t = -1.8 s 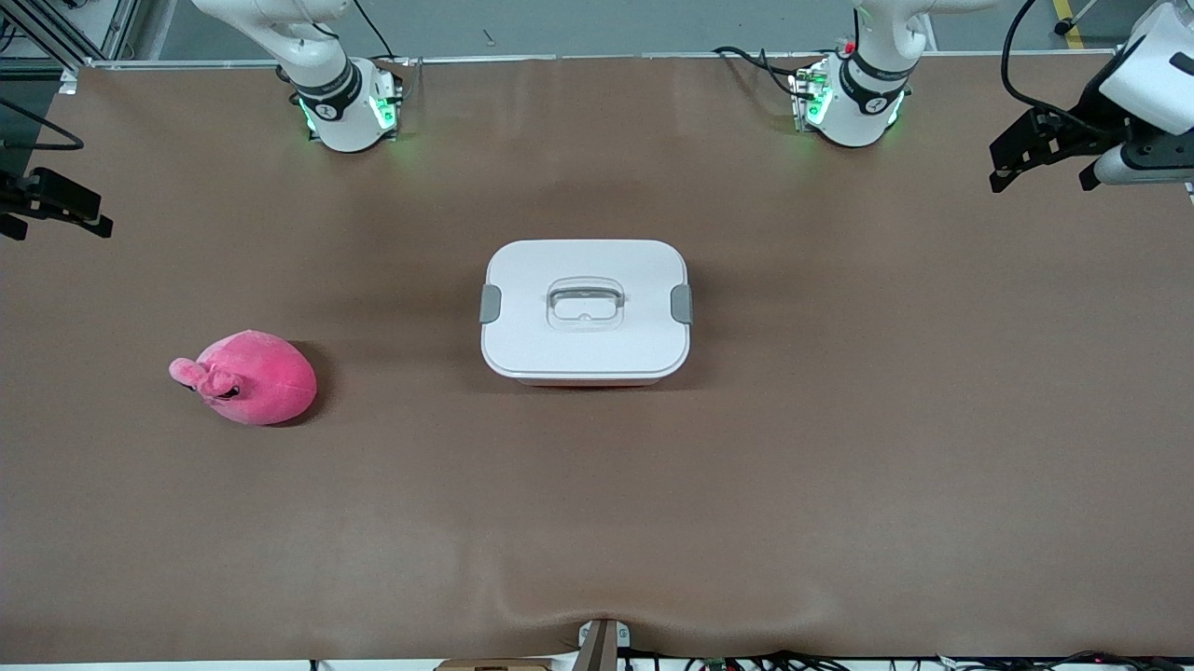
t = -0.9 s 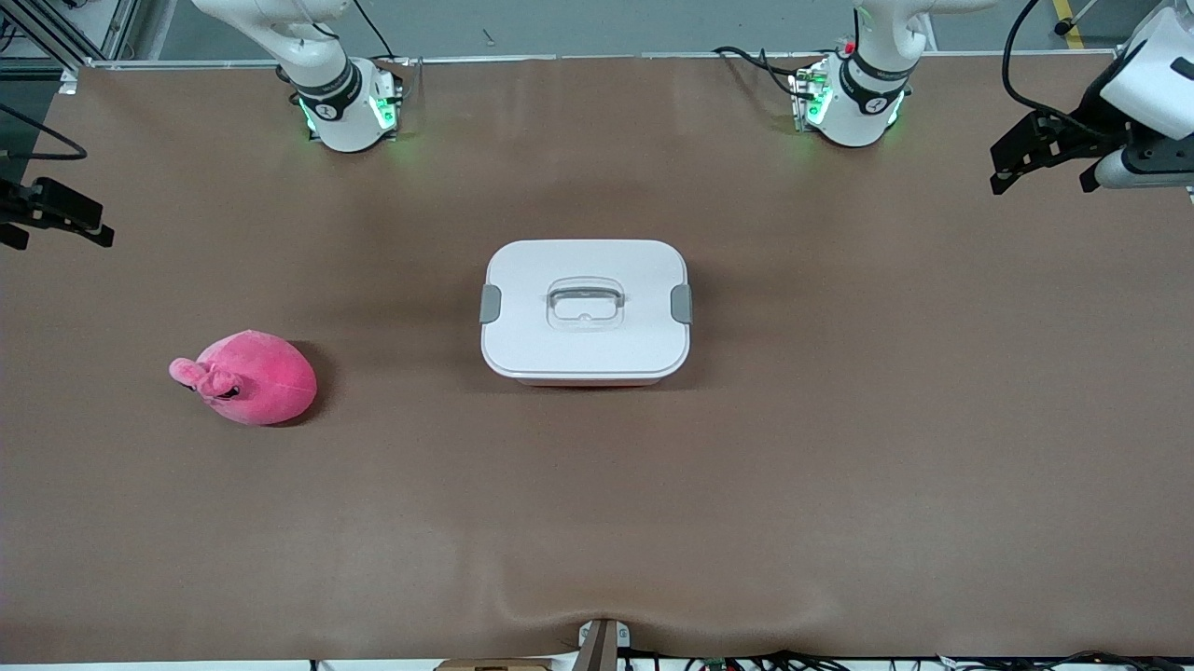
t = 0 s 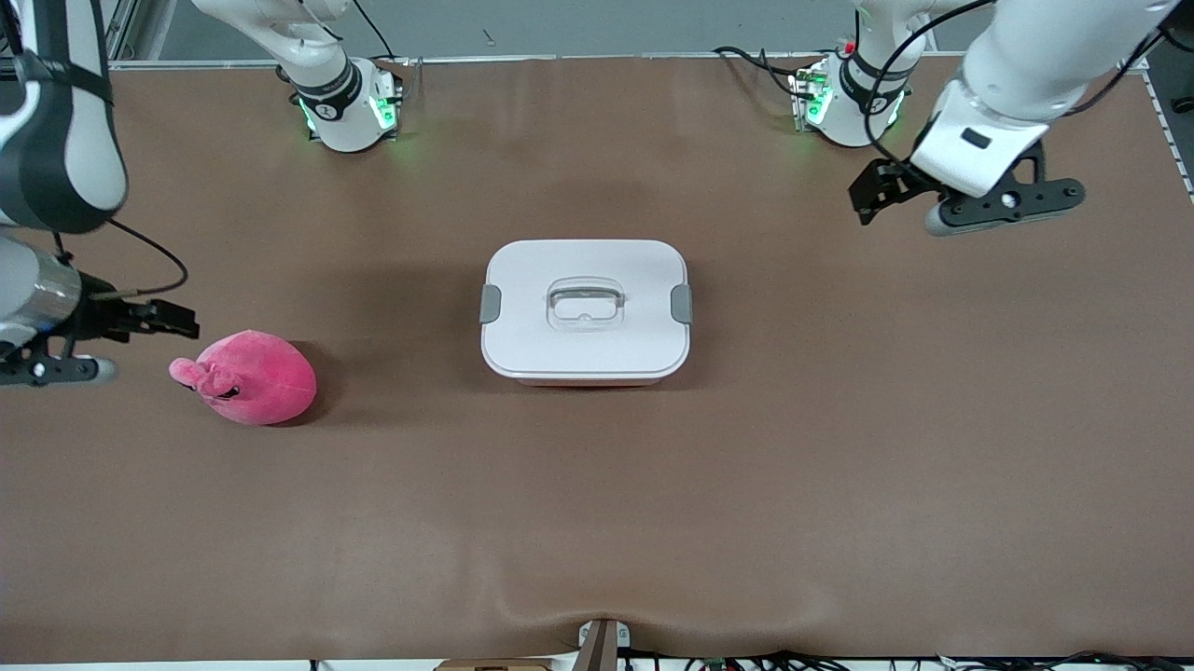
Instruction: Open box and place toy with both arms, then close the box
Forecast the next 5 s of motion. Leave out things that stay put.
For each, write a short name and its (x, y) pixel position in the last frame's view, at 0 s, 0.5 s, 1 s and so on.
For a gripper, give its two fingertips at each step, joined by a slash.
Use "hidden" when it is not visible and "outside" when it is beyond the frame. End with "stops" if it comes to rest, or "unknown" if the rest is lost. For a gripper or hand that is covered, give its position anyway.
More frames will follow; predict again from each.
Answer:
robot's left gripper: (865, 219)/(939, 208) (777, 230)/(841, 206) (709, 243)/(757, 209) (647, 253)/(675, 222) (617, 269)/(630, 243) (596, 284)/(600, 258) (587, 288)/(588, 262) (583, 293)/(584, 268) (577, 294)/(579, 272) stops
robot's right gripper: (127, 333)/(191, 330) (158, 380)/(219, 377) (180, 387)/(233, 384) (198, 387)/(220, 385) (203, 383)/(218, 382) (208, 382)/(216, 381) (211, 381)/(212, 381) (203, 377)/(204, 377) (178, 361)/(180, 361) (174, 348)/(176, 348) (175, 340)/(176, 340)

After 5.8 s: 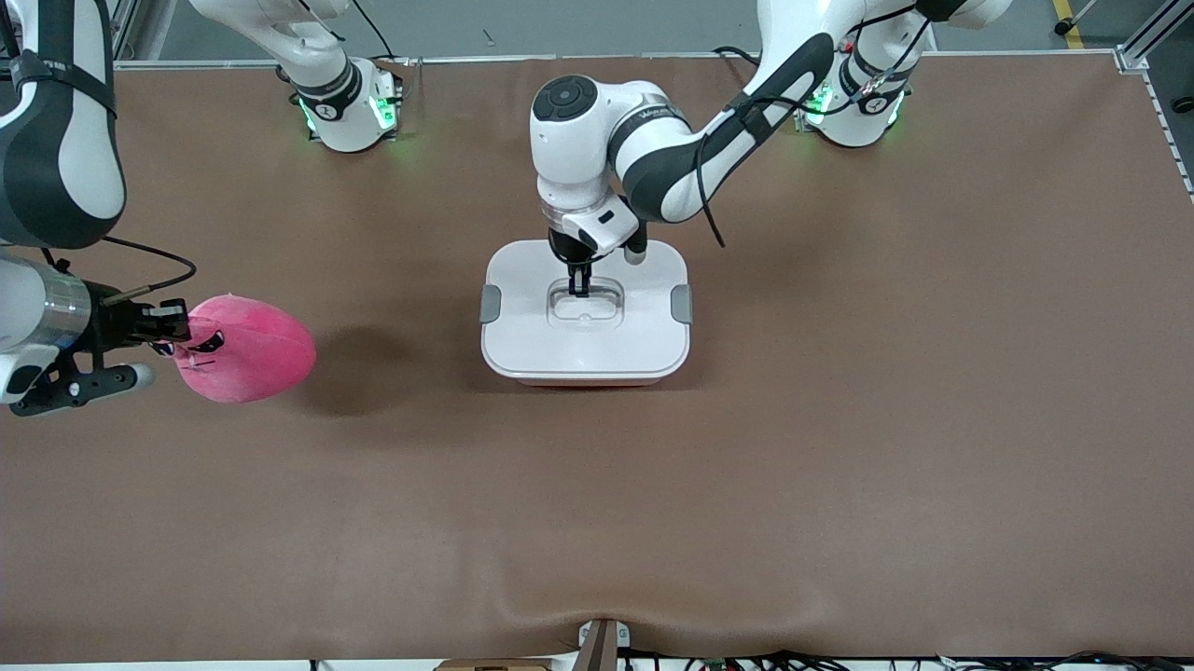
pink plush toy: (243, 349) (244, 345) (252, 337) (280, 327) (340, 314) (407, 307) (469, 300) (503, 286) (502, 301) (503, 301) (517, 291)
white box lid with grey handle: (586, 309) (586, 309) (589, 309) (607, 311) (658, 322) (738, 349) (792, 370) (817, 376) (826, 380) stops
robot's left gripper: (581, 295)/(581, 290) (581, 296)/(581, 292) (581, 298)/(581, 295) (594, 294)/(594, 290) (654, 302)/(654, 298) (737, 336)/(737, 332) (796, 358)/(797, 354) (826, 370)/(827, 365) (834, 376)/(834, 371) stops
robot's right gripper: (183, 333)/(185, 333) (184, 328)/(186, 327) (186, 320)/(188, 319) (223, 308)/(224, 307) (292, 285)/(294, 284) (370, 276)/(371, 275) (456, 257)/(458, 255) (484, 250)/(485, 248) (488, 259)/(488, 257) (496, 257)/(496, 255) (511, 247)/(510, 245)

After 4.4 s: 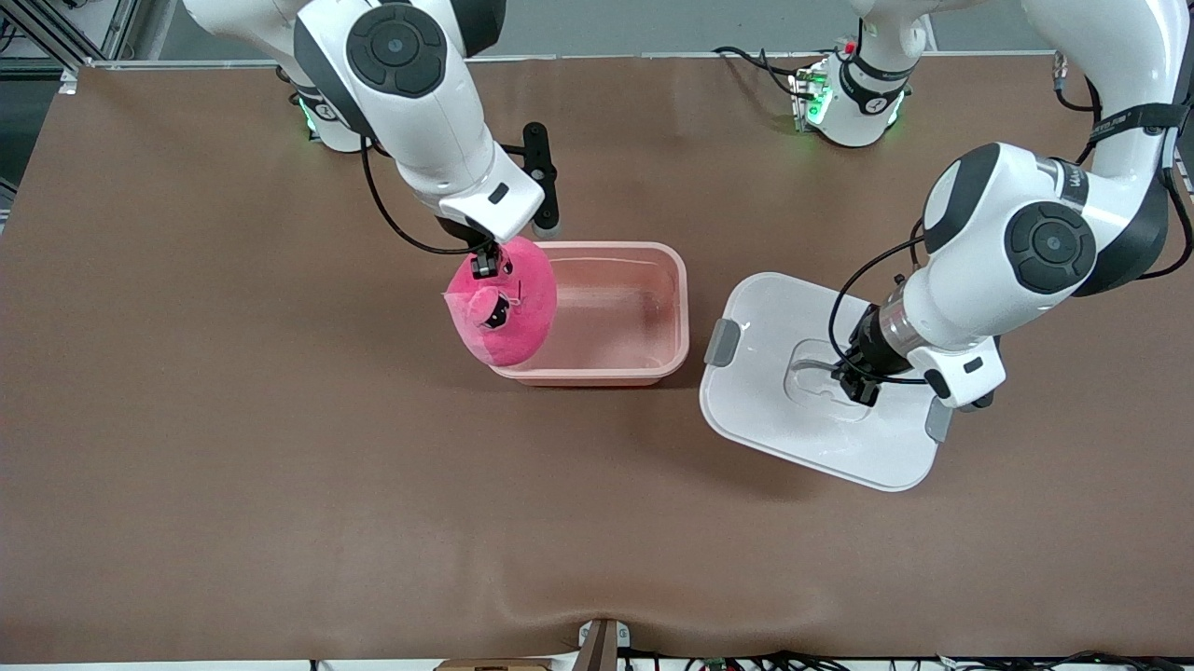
pink plush toy: (502, 302) (515, 292) (522, 299) (526, 302) (610, 316) (608, 319) (608, 319) hidden hidden hidden hidden
white box lid with grey handle: (830, 382) (830, 382) (822, 378) (817, 375) (815, 371) (774, 356) (698, 331) (649, 323) (616, 328) (597, 318) (590, 316)
robot's left gripper: (838, 378)/(839, 373) (838, 377)/(838, 373) (832, 375)/(833, 371) (827, 373)/(828, 368) (825, 369)/(826, 364) (780, 352)/(781, 348) (701, 324)/(702, 320) (647, 313)/(646, 309) (612, 313)/(612, 309) (590, 300)/(590, 297) (586, 305)/(587, 302)
robot's right gripper: (495, 257)/(494, 256) (509, 248)/(509, 246) (516, 252)/(516, 250) (517, 260)/(516, 257) (516, 281)/(505, 244) (389, 331)/(391, 266) (241, 311)/(279, 246) (152, 322)/(212, 271) (47, 329)/(126, 287) (47, 299)/(128, 279) (54, 273)/(125, 266)

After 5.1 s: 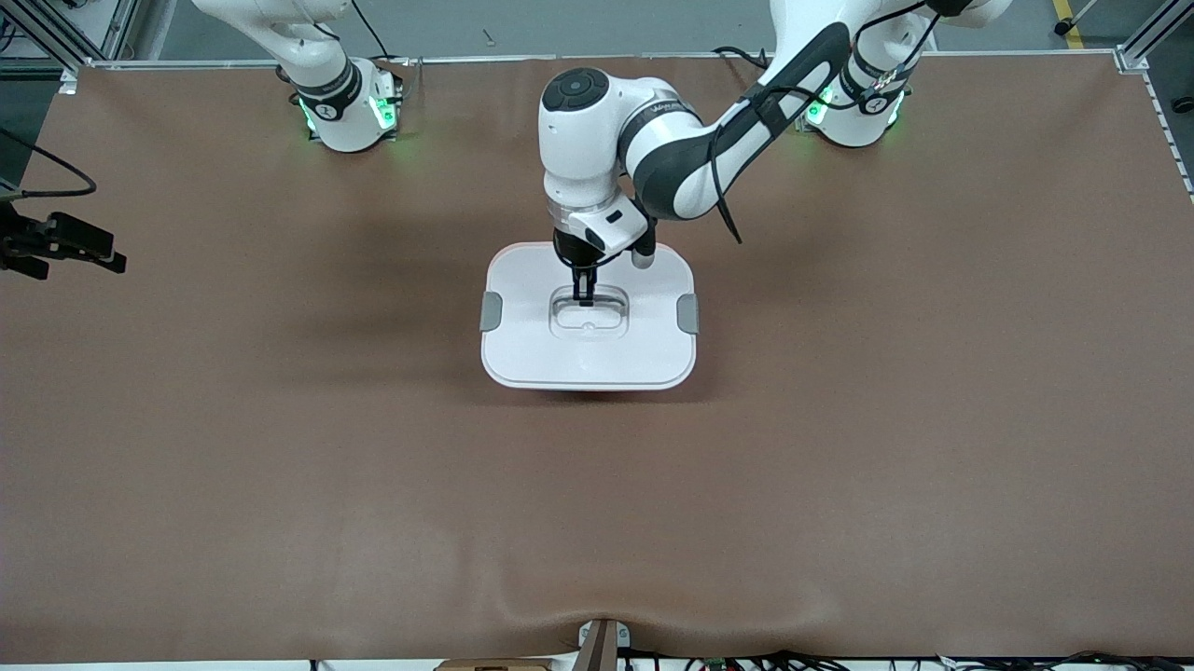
robot's left gripper: (585, 304)/(585, 301) (580, 301)/(580, 297) (581, 301)/(581, 298) (576, 296)/(577, 293) (580, 293)/(581, 290) (581, 294)/(581, 291) (581, 295)/(581, 292) (581, 297)/(581, 293) (581, 296)/(581, 293) (582, 298)/(582, 293) (590, 311)/(590, 275)

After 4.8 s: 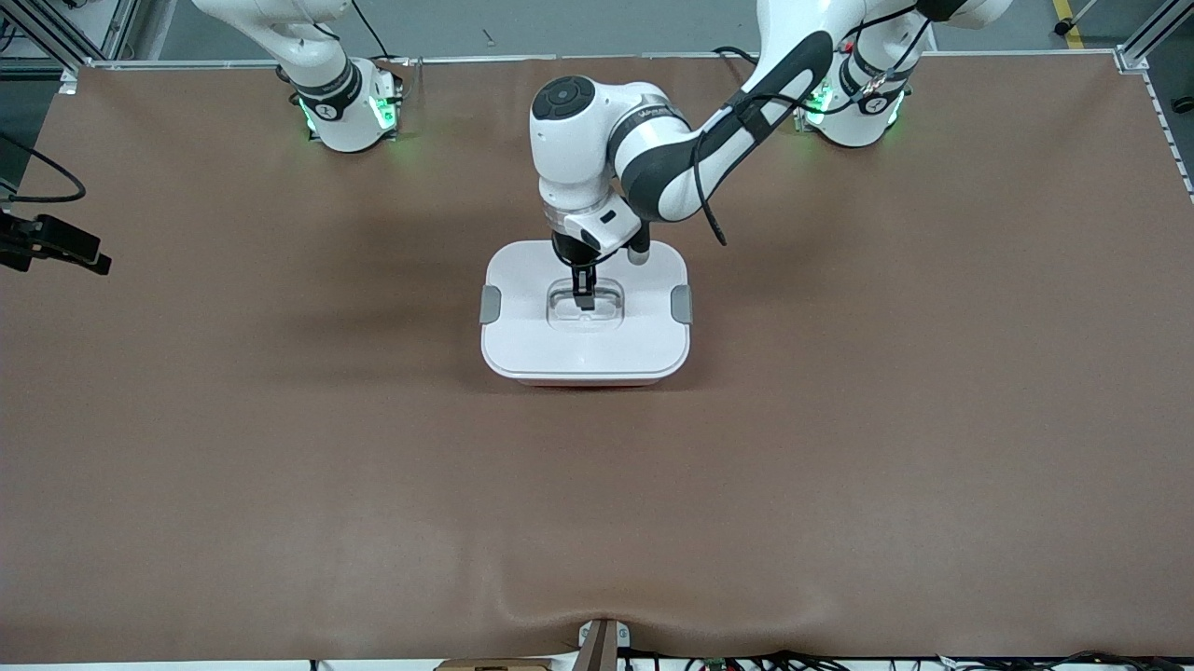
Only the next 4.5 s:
robot's left gripper: (586, 308)/(587, 286) (604, 301)/(603, 253) (663, 297)/(674, 242) (772, 303)/(813, 251) (830, 304)/(891, 266) (857, 299)/(928, 272) (886, 292)/(961, 275) (968, 242)/(1050, 237) (999, 223)/(1082, 221) (1000, 223)/(1082, 222)

